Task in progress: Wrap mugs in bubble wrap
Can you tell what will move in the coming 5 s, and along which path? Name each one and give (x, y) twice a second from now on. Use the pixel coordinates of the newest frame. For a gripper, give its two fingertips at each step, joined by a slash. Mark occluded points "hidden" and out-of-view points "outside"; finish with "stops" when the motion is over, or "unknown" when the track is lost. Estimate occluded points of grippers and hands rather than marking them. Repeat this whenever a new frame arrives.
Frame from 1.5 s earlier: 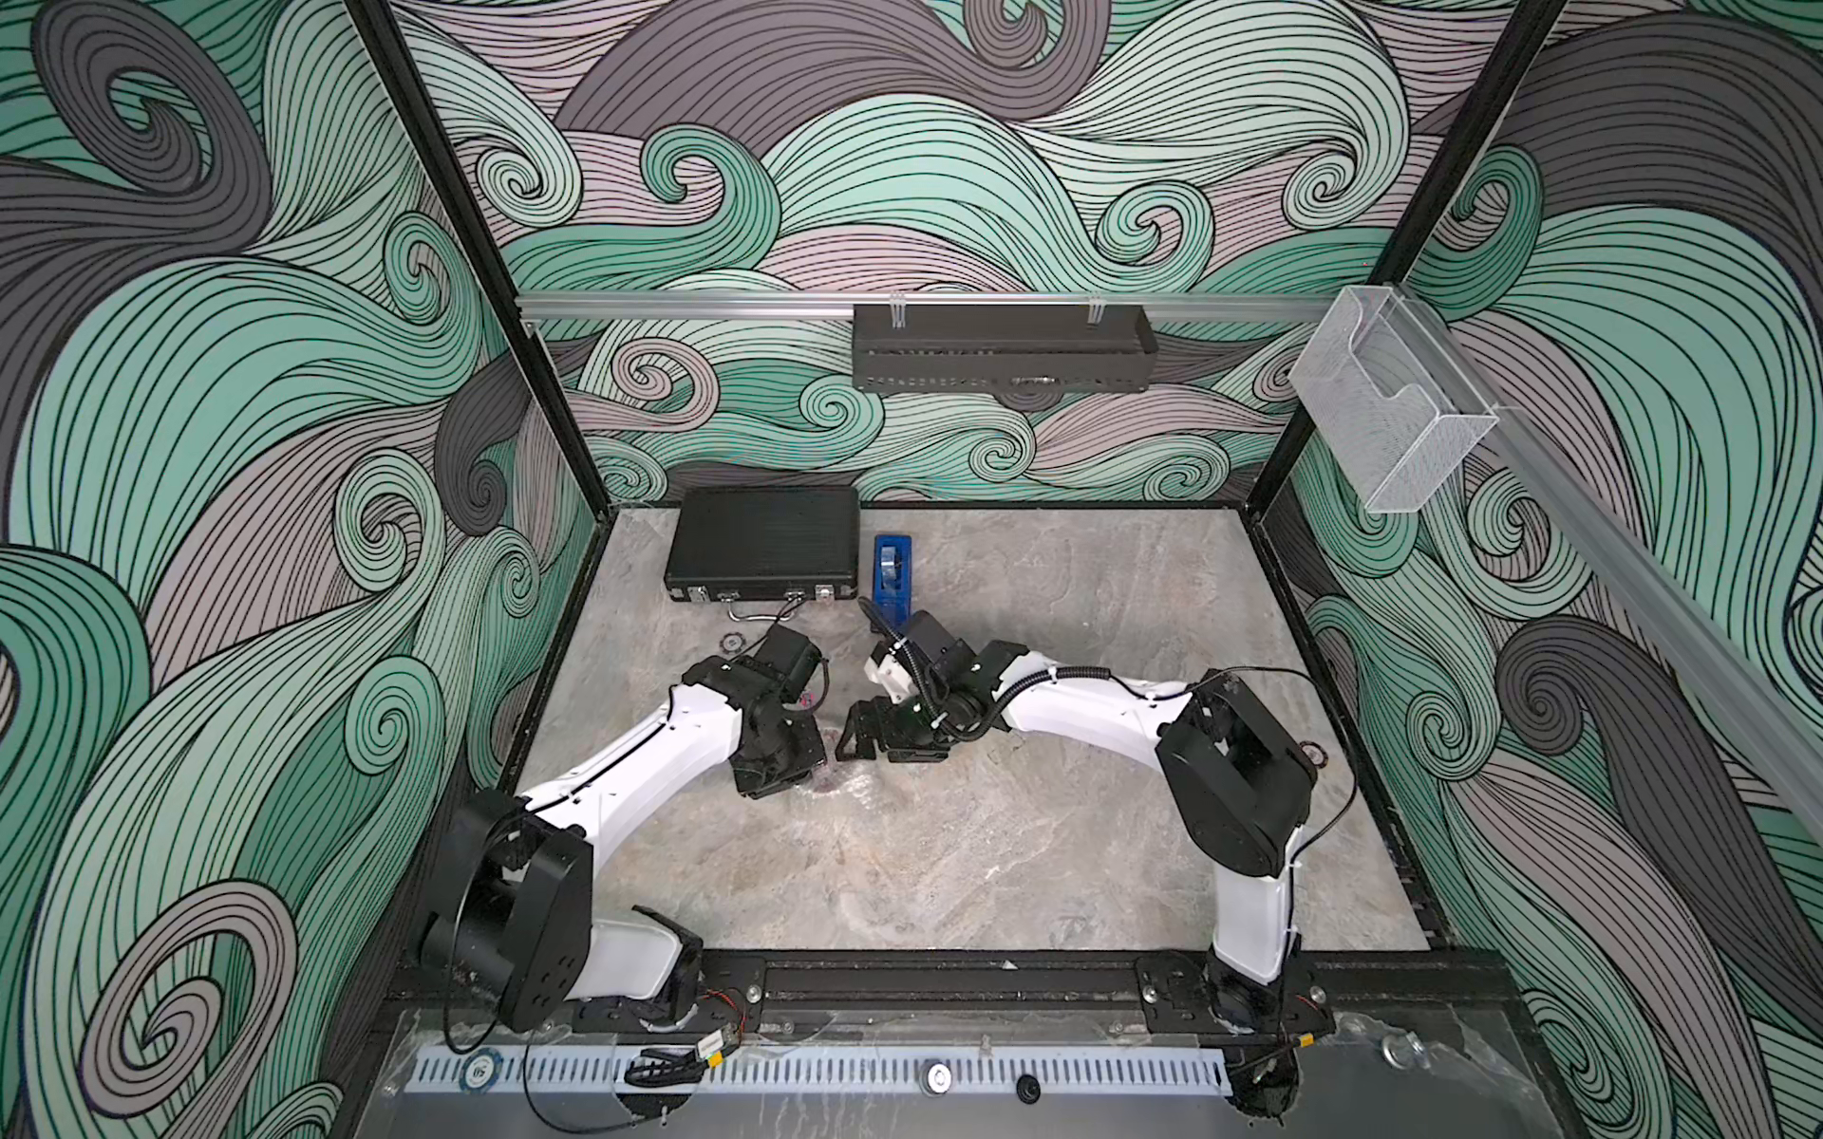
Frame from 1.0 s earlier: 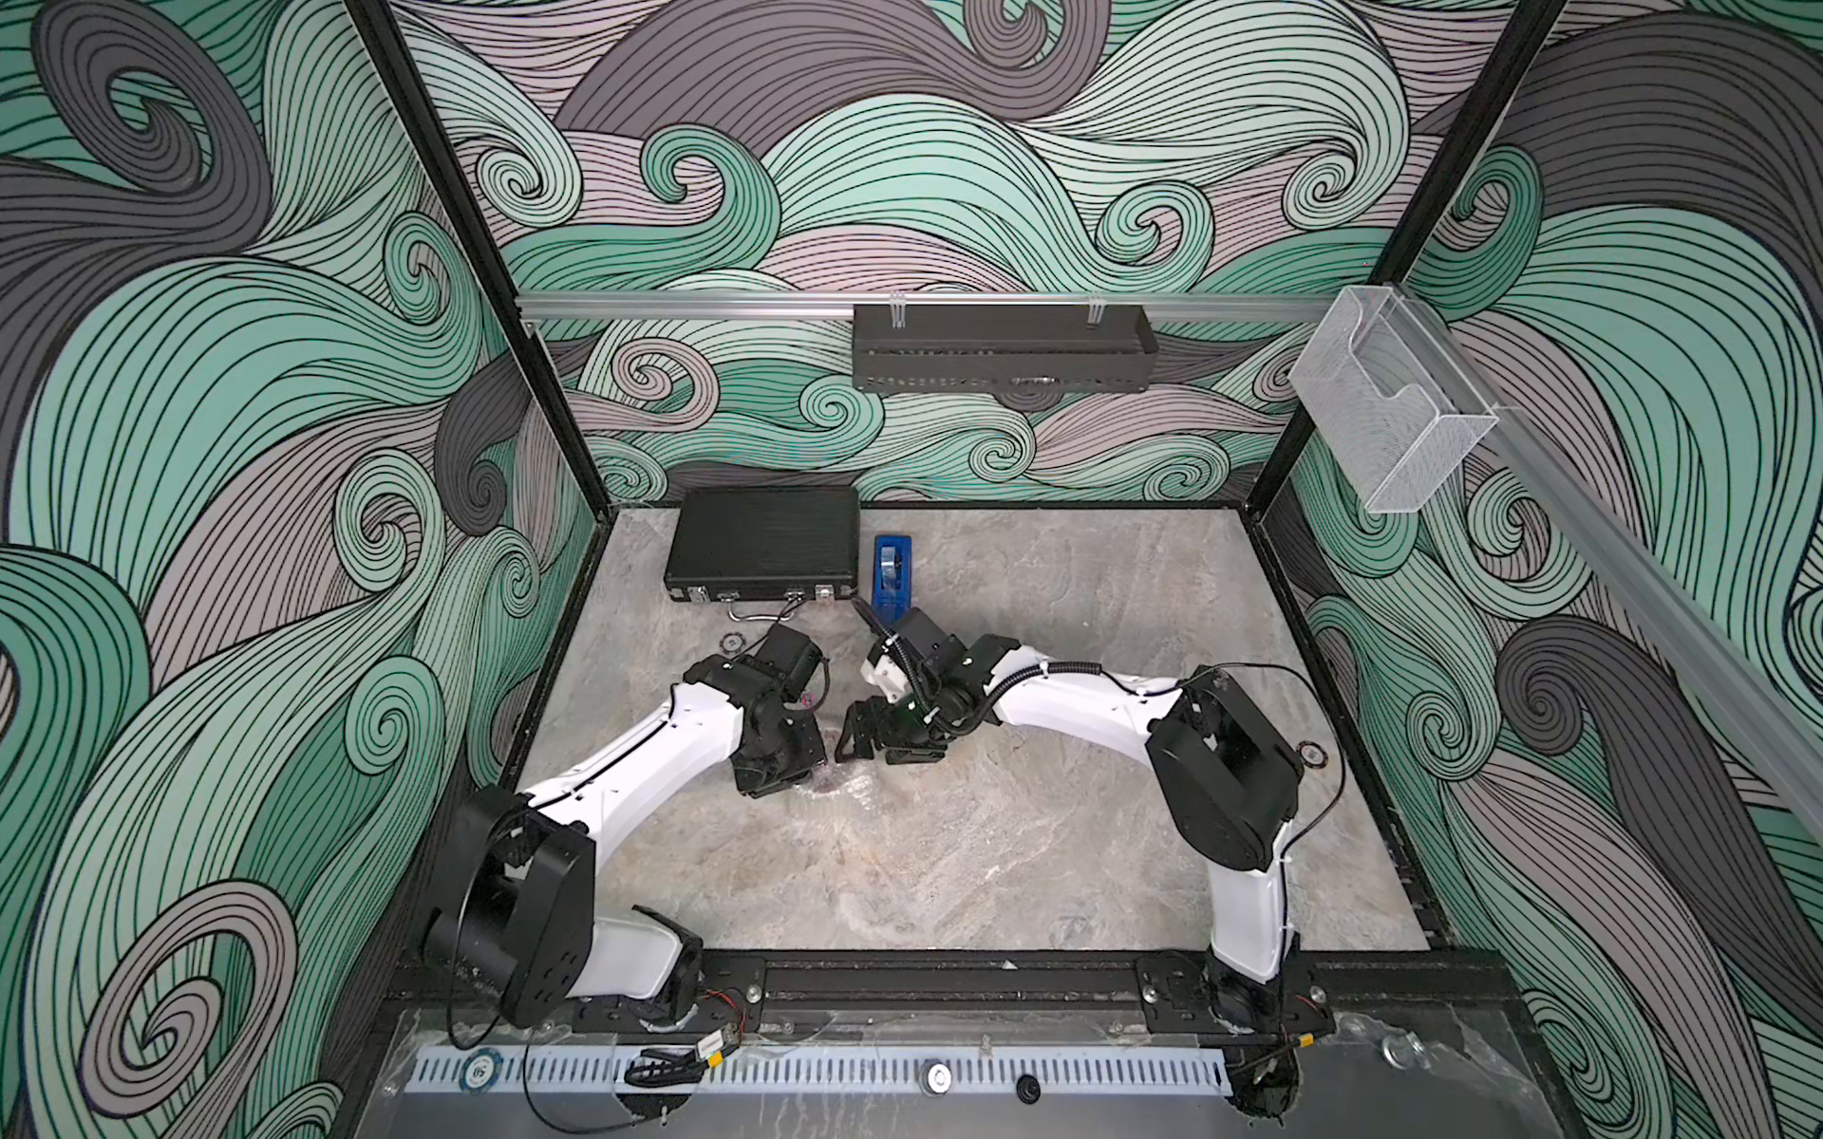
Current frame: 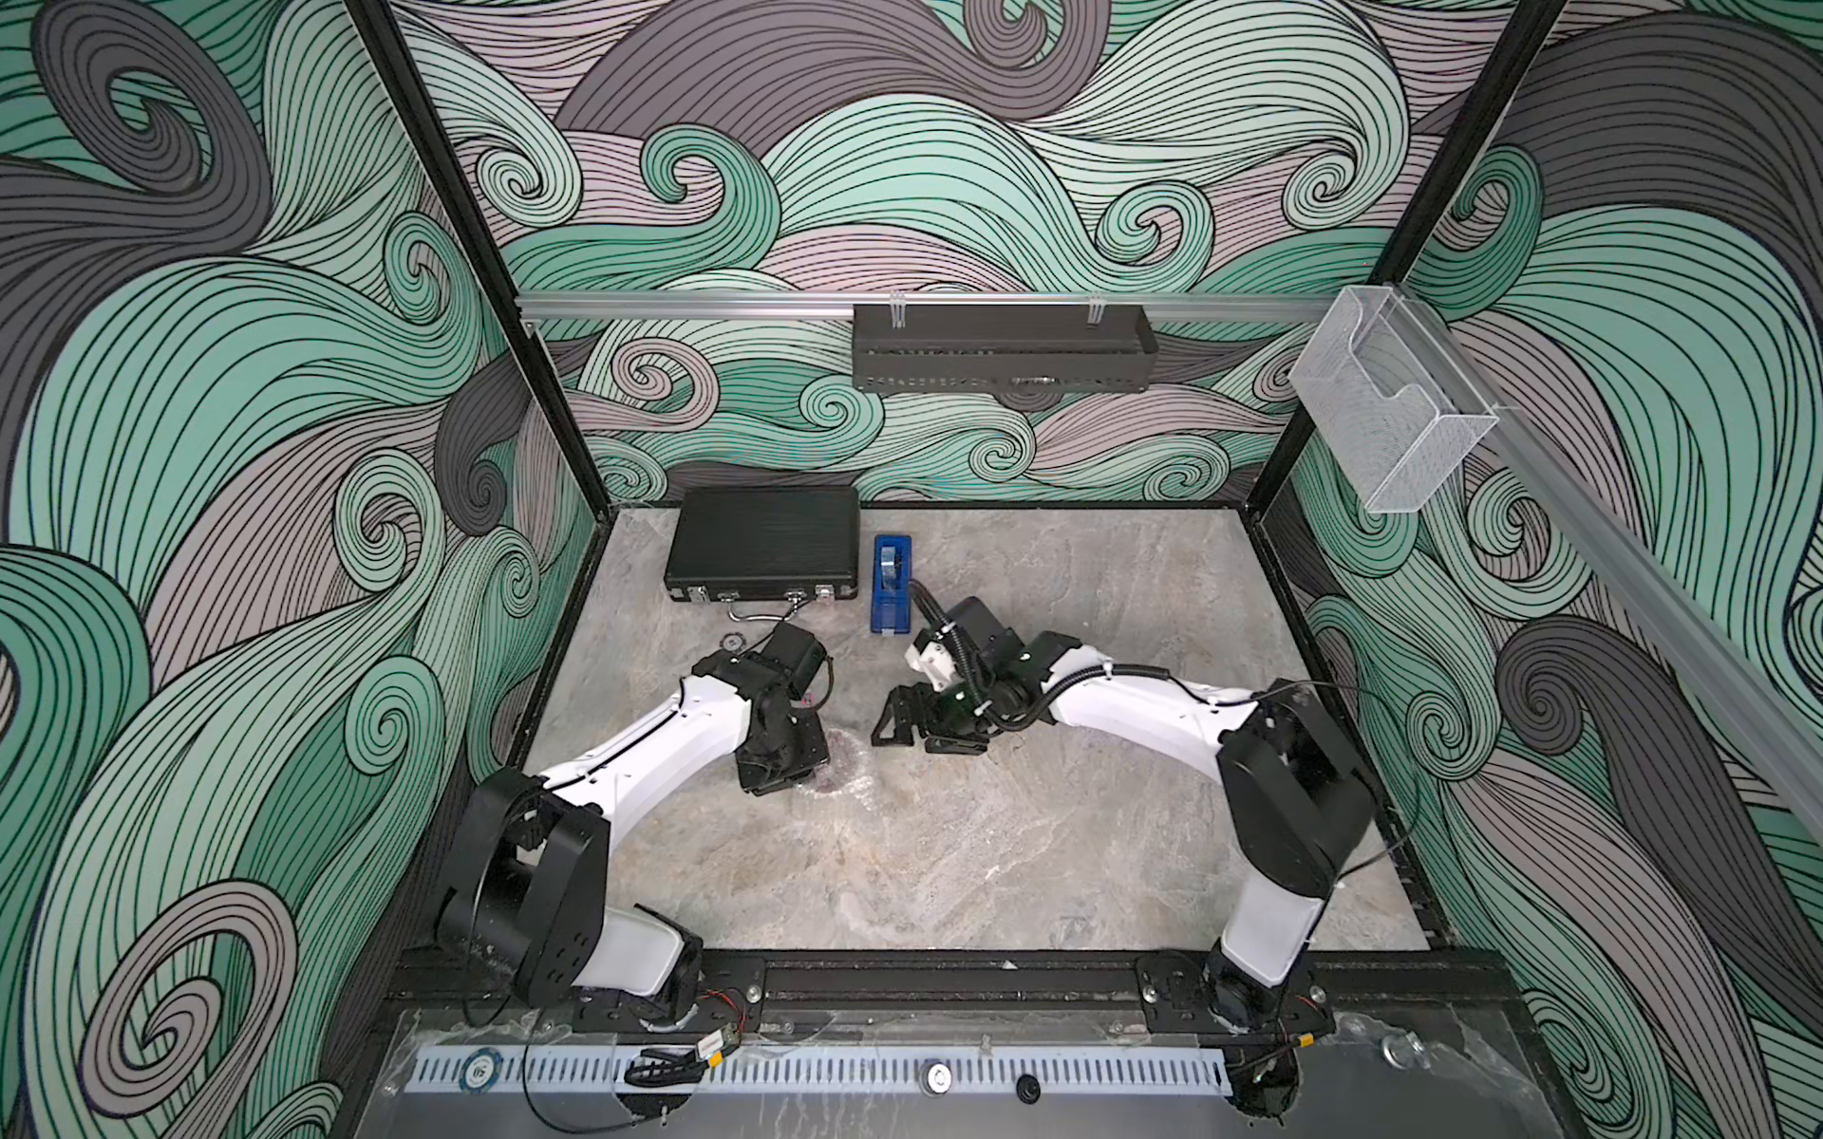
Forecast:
robot's right gripper: (874, 742)/(923, 749) (885, 705)/(937, 701) (933, 556)/(944, 567) (888, 562)/(900, 576) (892, 566)/(905, 582) (892, 582)/(904, 596) (881, 564)/(891, 578) (879, 579)/(891, 593) (871, 572)/(882, 586) stops

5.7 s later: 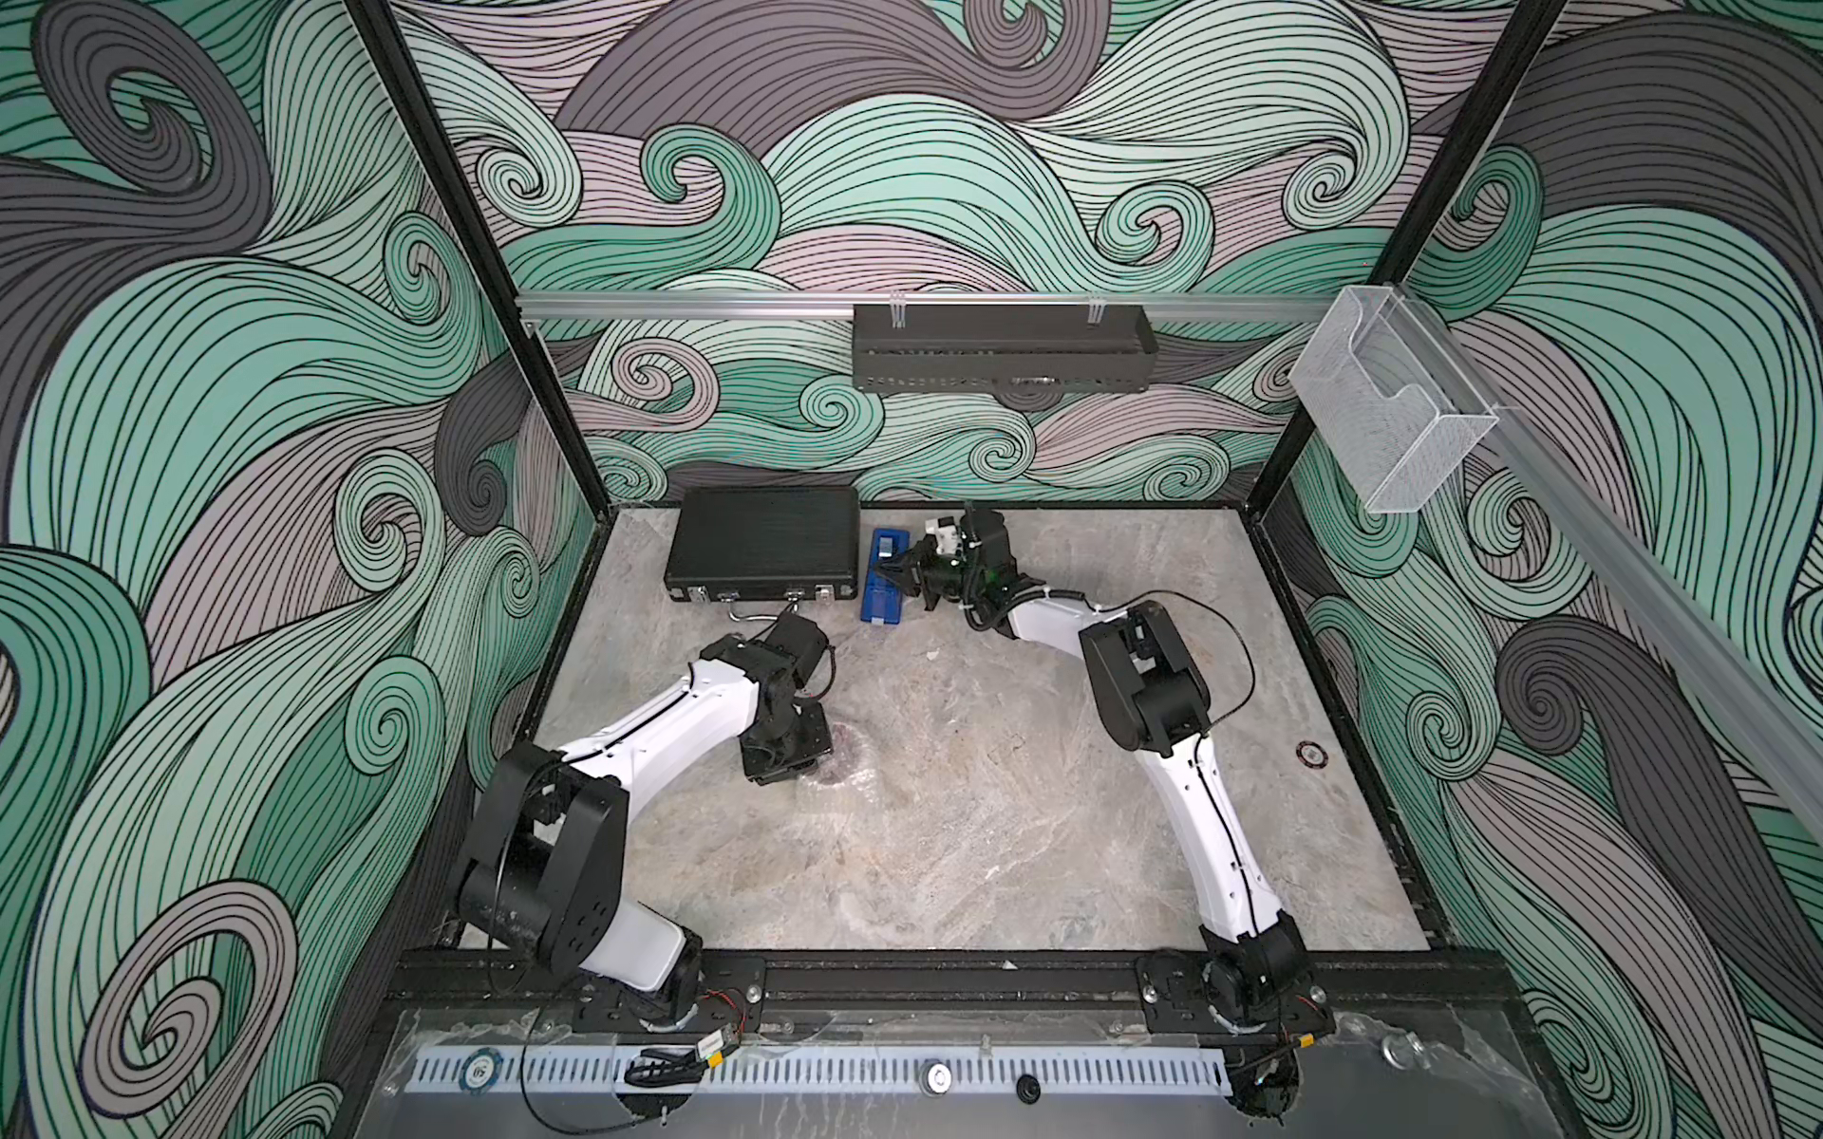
blue tape dispenser: (886, 575) (888, 593) (889, 621) (889, 649) (889, 666) (891, 675) (894, 689) (896, 683) (902, 667) stops
bubble-wrapped mug: (832, 755) (832, 756) (832, 760) (832, 764) (835, 764) (841, 760) (850, 755) (865, 742) (878, 734) (875, 733) (852, 746)
robot's left gripper: (804, 773)/(811, 771) (803, 775)/(810, 772) (799, 782)/(806, 779) (800, 783)/(806, 781) (804, 783)/(811, 781) (810, 780)/(817, 777) (815, 777)/(821, 775) (839, 754)/(845, 752) (848, 745)/(854, 742) (855, 737)/(861, 735) (816, 764)/(822, 763)
robot's right gripper: (874, 562)/(874, 563) (875, 575)/(876, 575) (873, 605)/(873, 606) (875, 626)/(875, 627) (871, 609)/(871, 610) (877, 622)/(877, 623) (876, 623)/(877, 624) (882, 606)/(882, 607) (885, 606)/(887, 616) (891, 625)/(891, 626) (897, 636)/(897, 638)

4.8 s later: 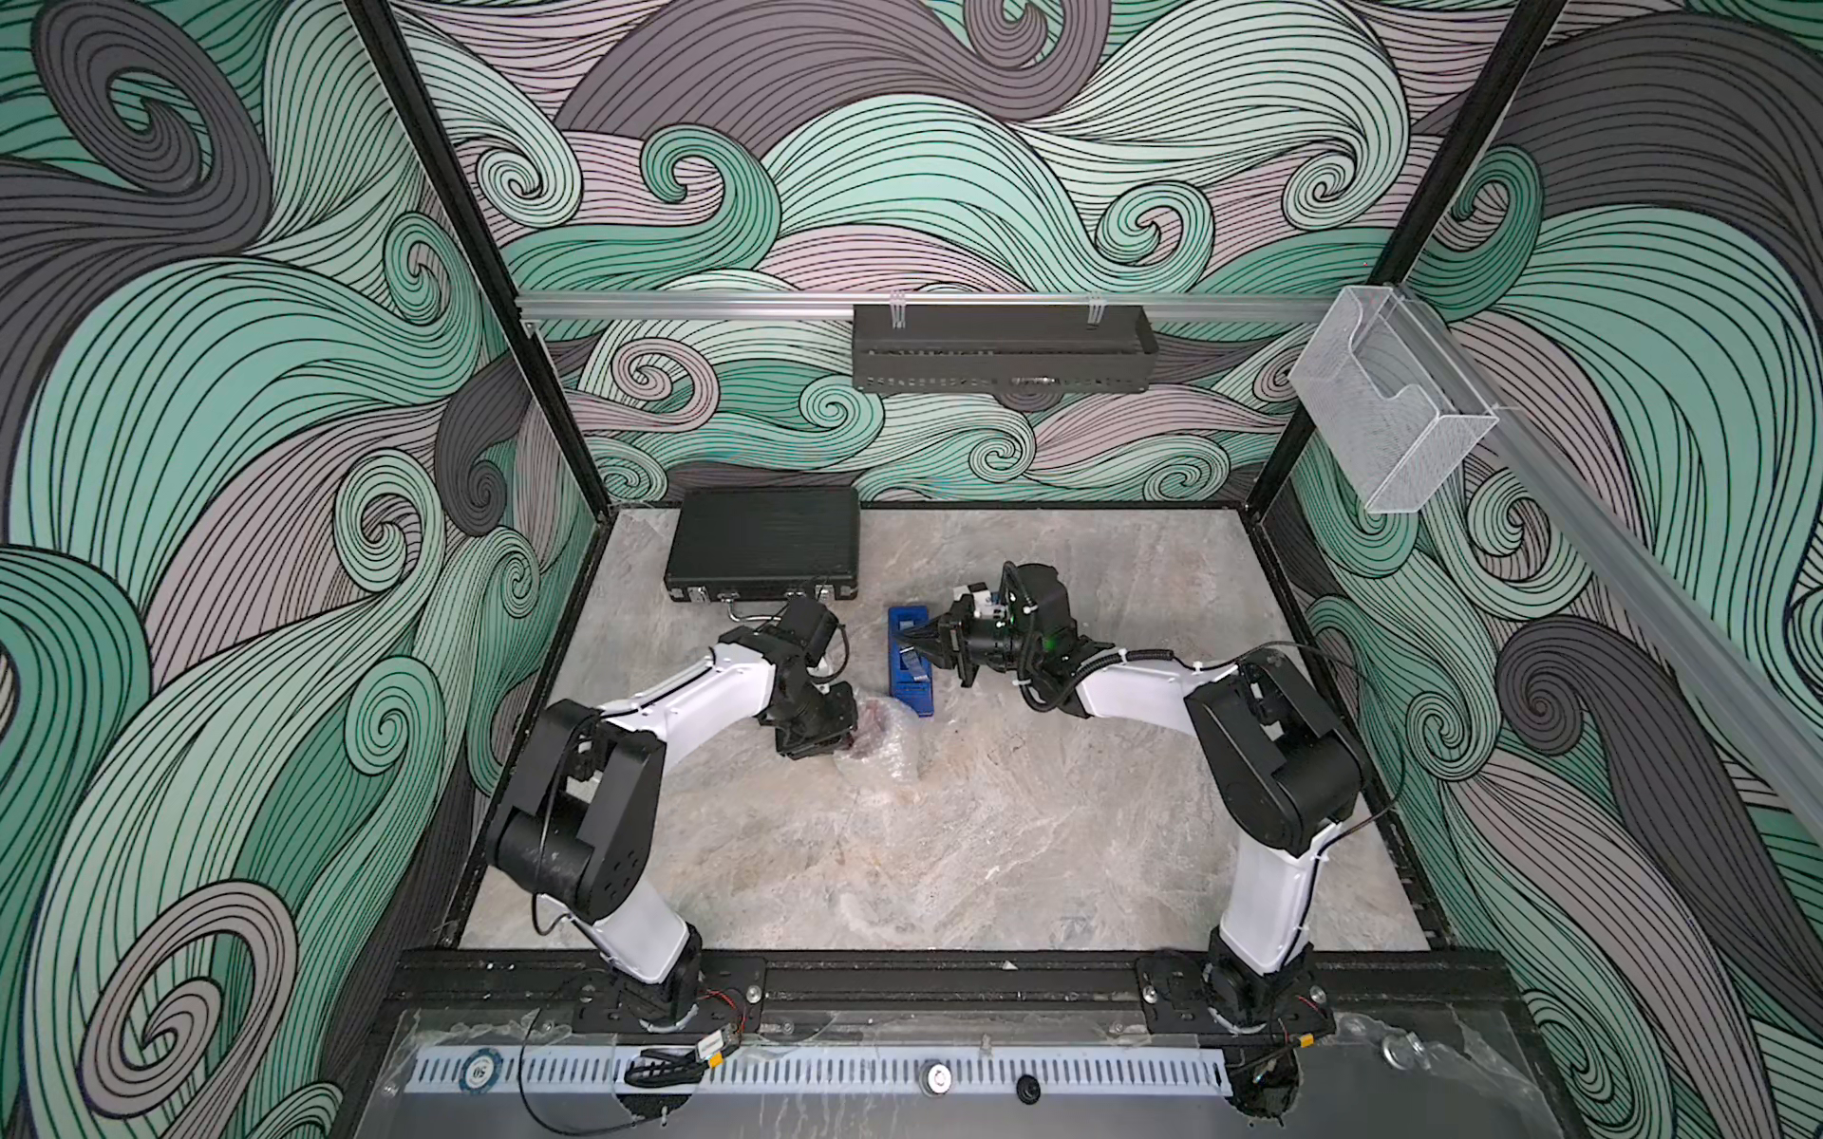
blue tape dispenser: (911, 658) (910, 660) (909, 671) (909, 686) (909, 686) (909, 686) (909, 686) (900, 716) stops
bubble-wrapped mug: (872, 735) (823, 763) (794, 782) (792, 786) (793, 785) (796, 780) (800, 775) (800, 775) (805, 770) stops
robot's left gripper: (841, 750)/(847, 748) (772, 785)/(779, 784) (759, 793)/(767, 792) (760, 800)/(767, 798) (763, 797)/(770, 796) (766, 796)/(773, 794) (772, 791)/(779, 790) (773, 790)/(779, 788) (776, 787)/(783, 785) stops
robot's right gripper: (896, 635)/(897, 636) (892, 653)/(892, 655) (895, 677)/(895, 678) (902, 732)/(903, 734) (884, 697)/(884, 698) (884, 692)/(884, 693) (900, 727)/(900, 728) (882, 650)/(882, 651) (875, 618)/(875, 619) (870, 600)/(870, 601) (892, 747)/(893, 748)

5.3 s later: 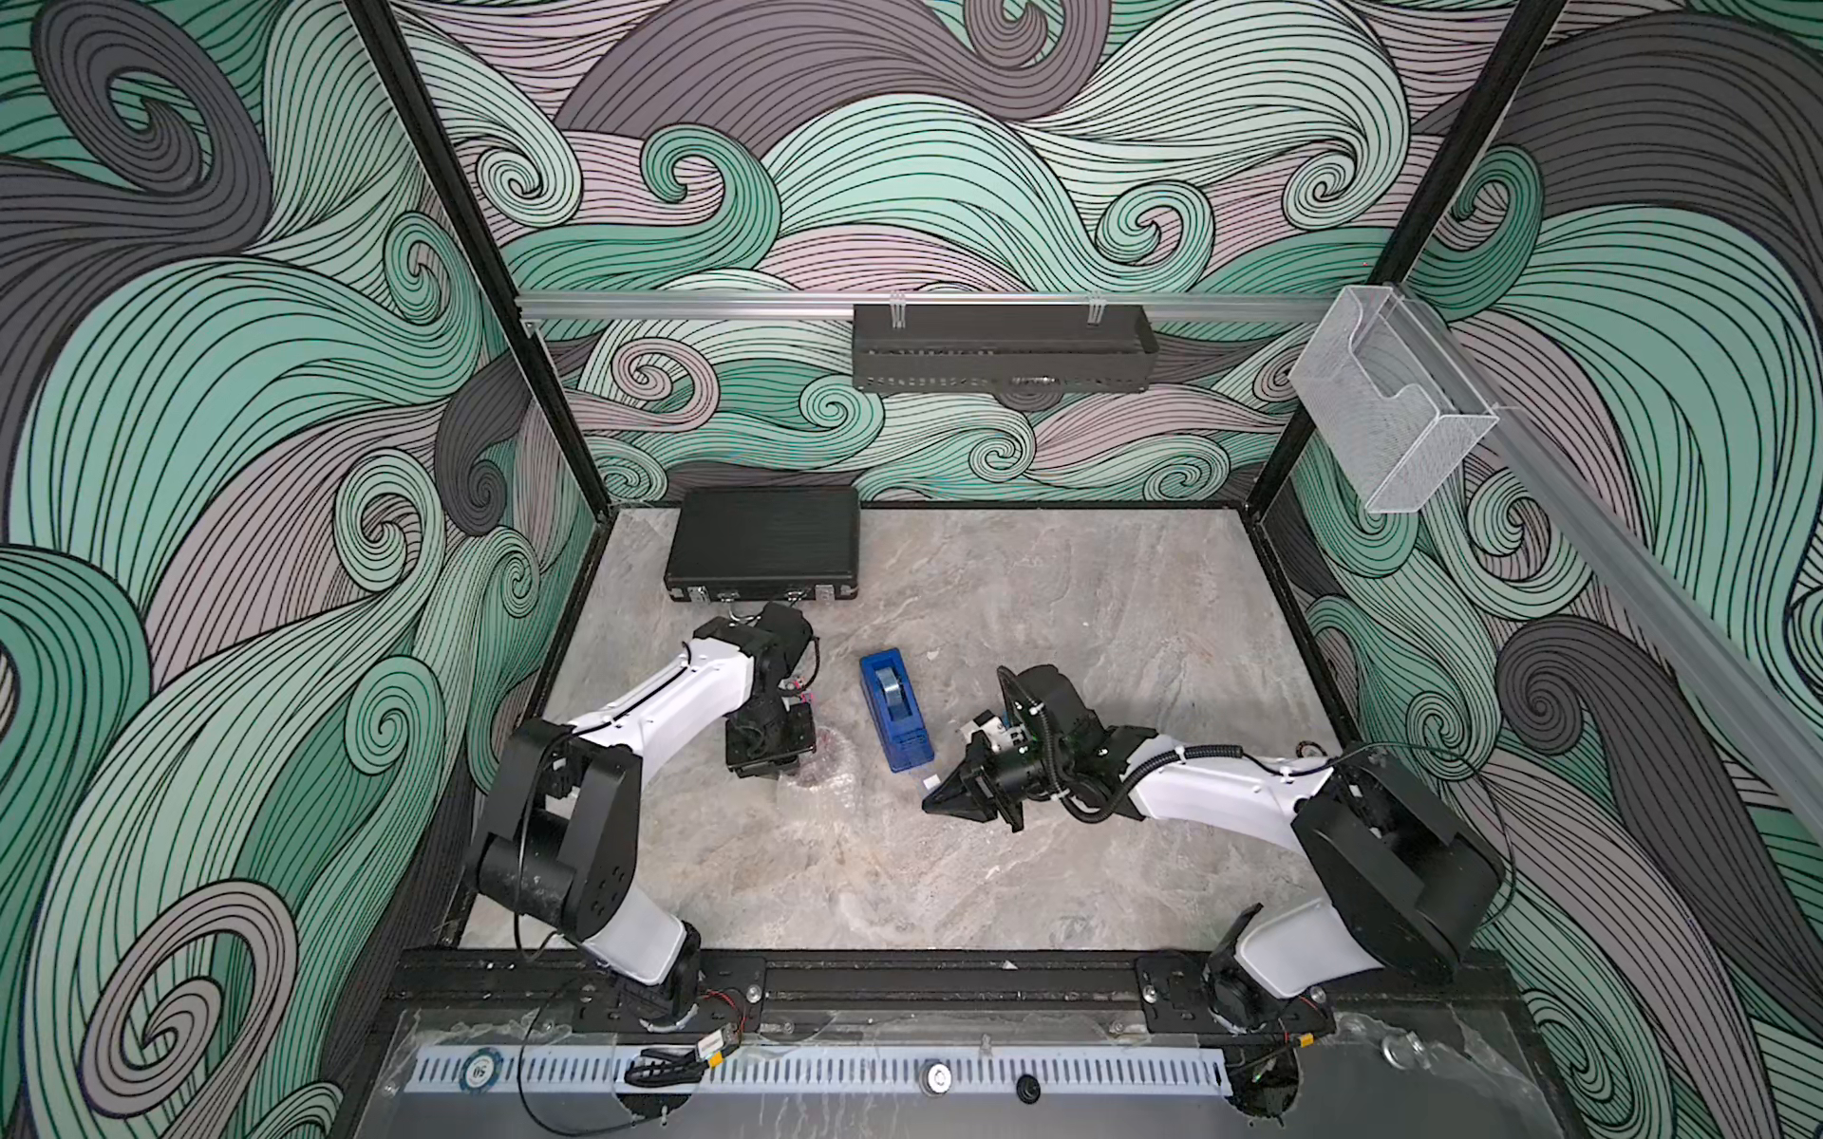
robot's right gripper: (923, 807)/(924, 808) (928, 821)/(929, 822) (926, 821)/(944, 838) (921, 806)/(957, 838) (922, 794)/(976, 830) (928, 788)/(986, 804) (943, 802)/(990, 793) (949, 805)/(994, 794) (968, 797)/(1002, 797) (1000, 788)/(1037, 780) (969, 761)/(998, 760)

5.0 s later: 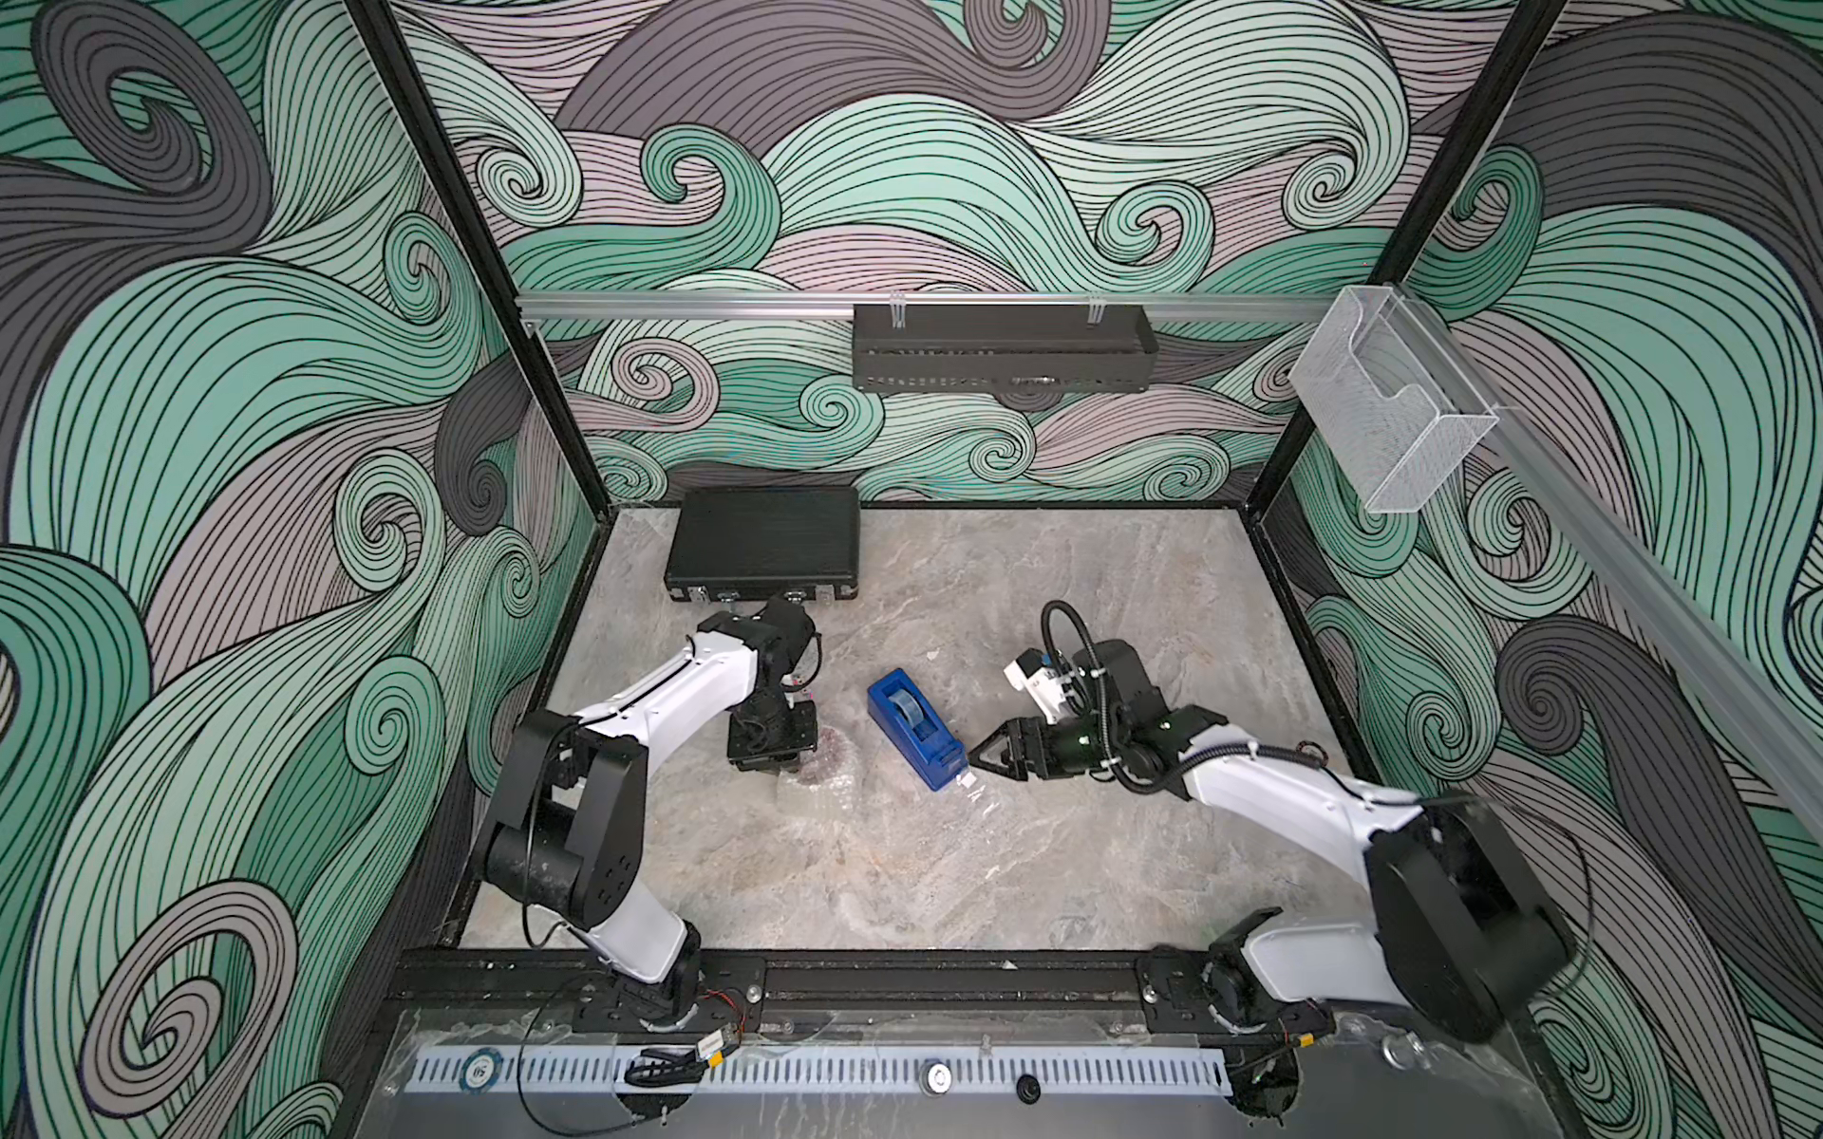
robot's right gripper: (969, 761)/(998, 760) (955, 792)/(980, 790) (970, 779)/(994, 770) (958, 785)/(979, 779) (955, 795)/(960, 794) (978, 824)/(978, 824) (953, 808)/(967, 810) (966, 801)/(975, 801) (990, 825)/(1004, 826) (995, 817)/(1022, 813) (962, 786)/(976, 784)

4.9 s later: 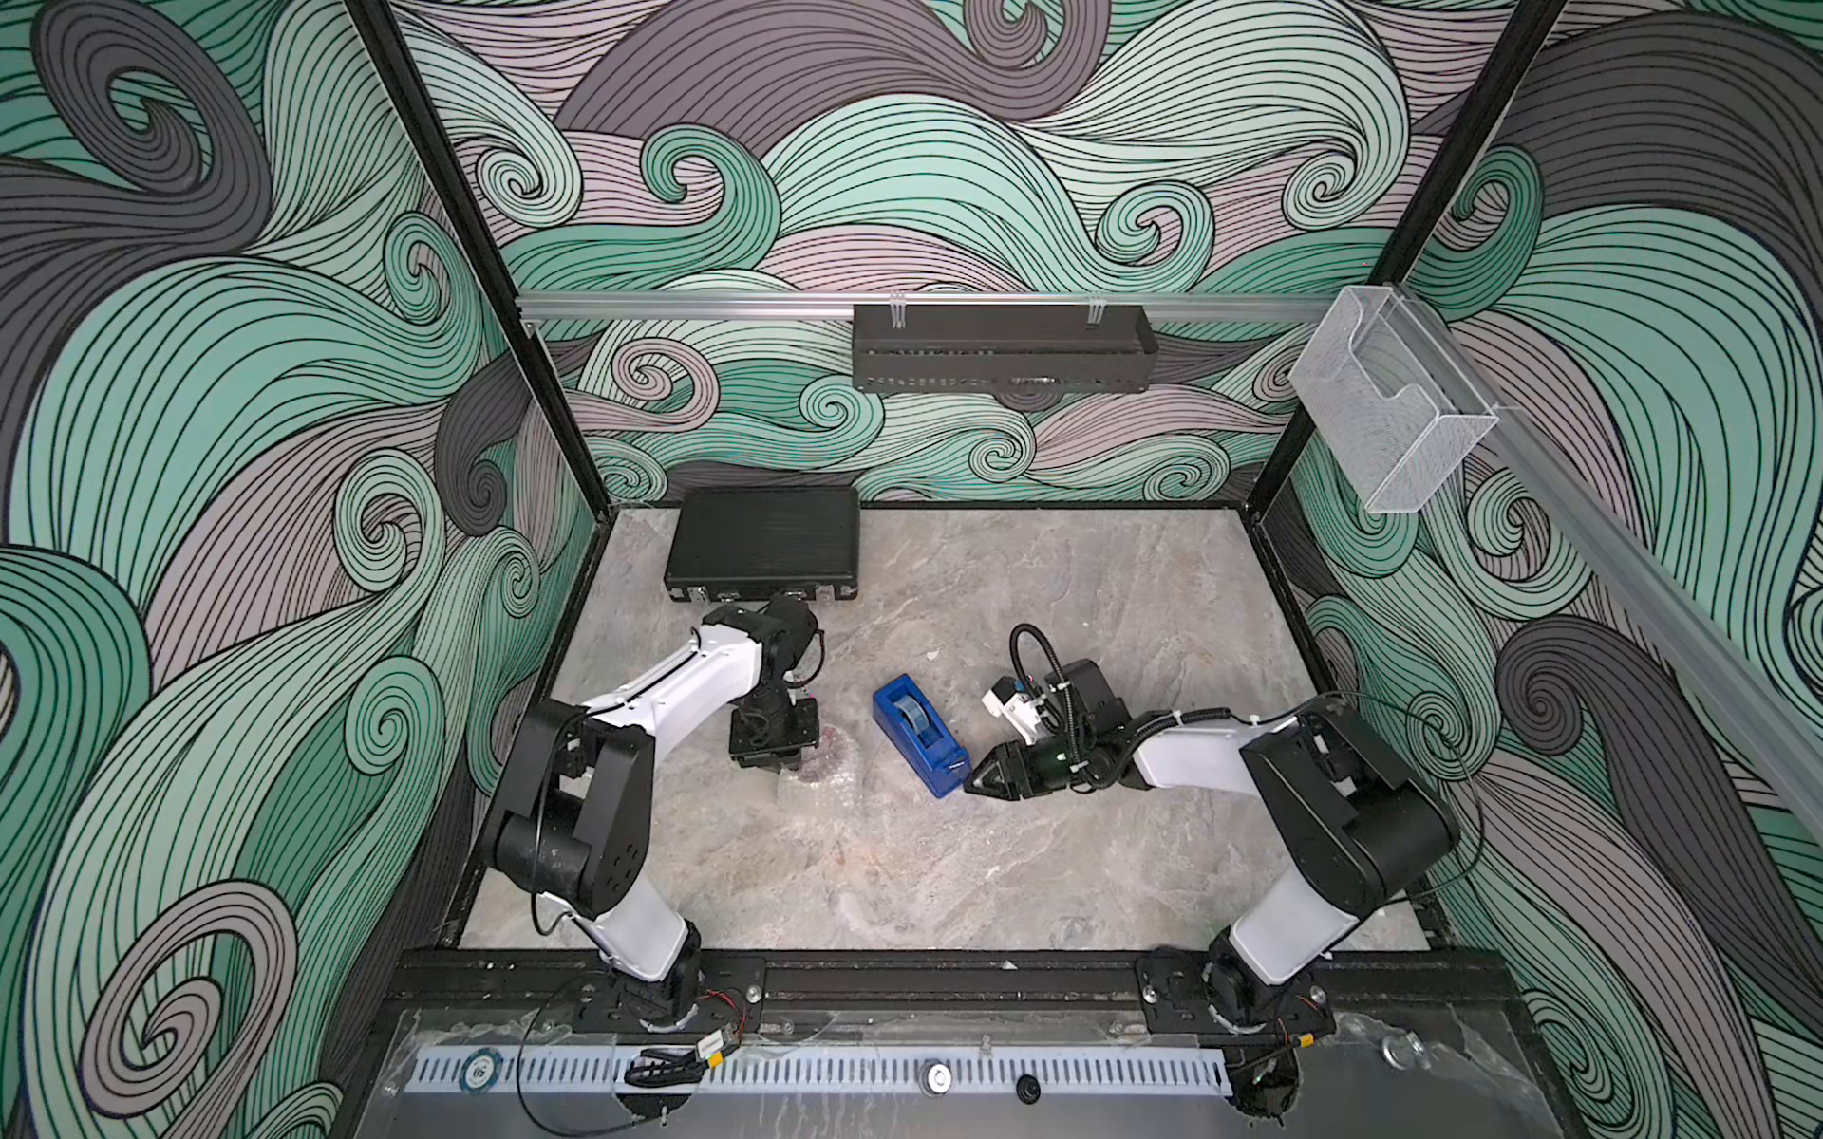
bubble-wrapped mug: (815, 757) (815, 757) (815, 757) (815, 757) (819, 753) (828, 754) (845, 757) (854, 759) stops
robot's left gripper: (788, 771)/(794, 770) (788, 771)/(794, 770) (788, 771)/(794, 770) (788, 771)/(795, 770) (792, 769)/(799, 767) (801, 767)/(807, 766) (814, 766)/(821, 766) (832, 757)/(839, 758) stops
robot's right gripper: (966, 787)/(983, 785) (961, 788)/(964, 788) (975, 802)/(975, 802) (984, 796)/(985, 796) (1019, 802)/(1021, 802) (979, 754)/(980, 754) (863, 757)/(864, 757) (869, 752)/(869, 752) (861, 759)/(861, 759) (853, 743)/(854, 743) (866, 760)/(867, 760)

